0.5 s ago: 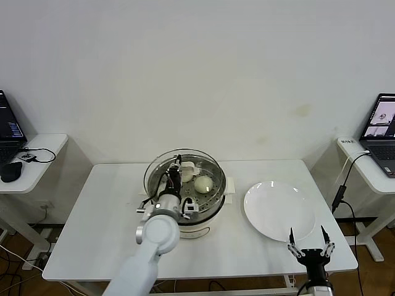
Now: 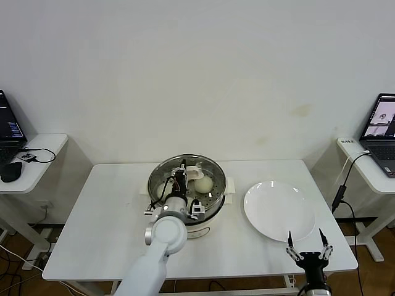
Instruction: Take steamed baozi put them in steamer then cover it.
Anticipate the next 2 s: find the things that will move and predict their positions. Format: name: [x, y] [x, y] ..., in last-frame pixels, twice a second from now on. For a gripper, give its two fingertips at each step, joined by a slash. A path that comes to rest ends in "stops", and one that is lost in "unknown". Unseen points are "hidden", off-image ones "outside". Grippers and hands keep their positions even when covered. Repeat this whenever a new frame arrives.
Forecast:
robot's left gripper: [185, 159]/[186, 161] [186, 161]/[186, 163] [189, 160]/[190, 171] [171, 170]/[180, 189] [122, 195]/[150, 206]
robot's right gripper: [321, 230]/[292, 231] [318, 231]/[289, 232] [317, 231]/[288, 232] [314, 232]/[286, 234] [301, 234]/[274, 238]

